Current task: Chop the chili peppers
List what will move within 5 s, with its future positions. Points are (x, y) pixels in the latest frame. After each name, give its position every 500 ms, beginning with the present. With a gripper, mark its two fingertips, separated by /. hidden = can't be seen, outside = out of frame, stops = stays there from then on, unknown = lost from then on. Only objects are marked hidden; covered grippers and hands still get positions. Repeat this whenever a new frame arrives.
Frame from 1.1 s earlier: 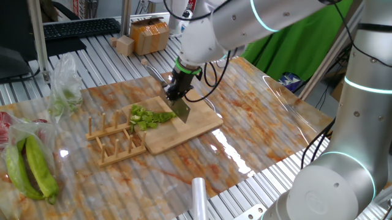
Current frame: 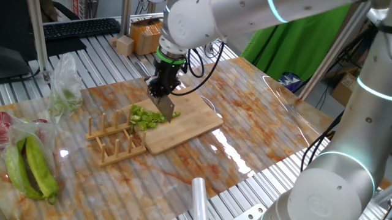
steel cleaver knife: (156, 94) (151, 99) (145, 103) (144, 104) (144, 105) (144, 104) (142, 104) (138, 106) (134, 107) (129, 110) (128, 113)
gripper: (157, 102)/(157, 102) (151, 106)/(151, 106) (145, 112)/(145, 112) (143, 112)/(143, 112) (143, 112)/(144, 112) (144, 113)/(144, 113) (143, 113)/(143, 113) (139, 114)/(139, 114) (133, 116)/(133, 115) (128, 118)/(128, 118) (127, 123)/(127, 122)

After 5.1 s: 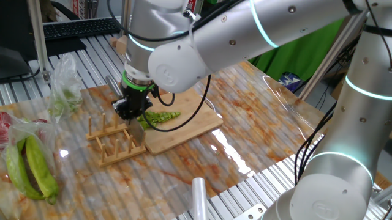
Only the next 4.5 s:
steel cleaver knife: (128, 114) (127, 118) (127, 120) (127, 122) (127, 123) (128, 124) stops
gripper: (128, 123)/(128, 123) (126, 127)/(127, 126) (126, 131)/(127, 131) (126, 132)/(127, 132) (127, 133)/(127, 133) (126, 133)/(127, 133) (124, 134)/(129, 132) (127, 130)/(133, 128) (128, 122)/(139, 120) (135, 109)/(141, 108)

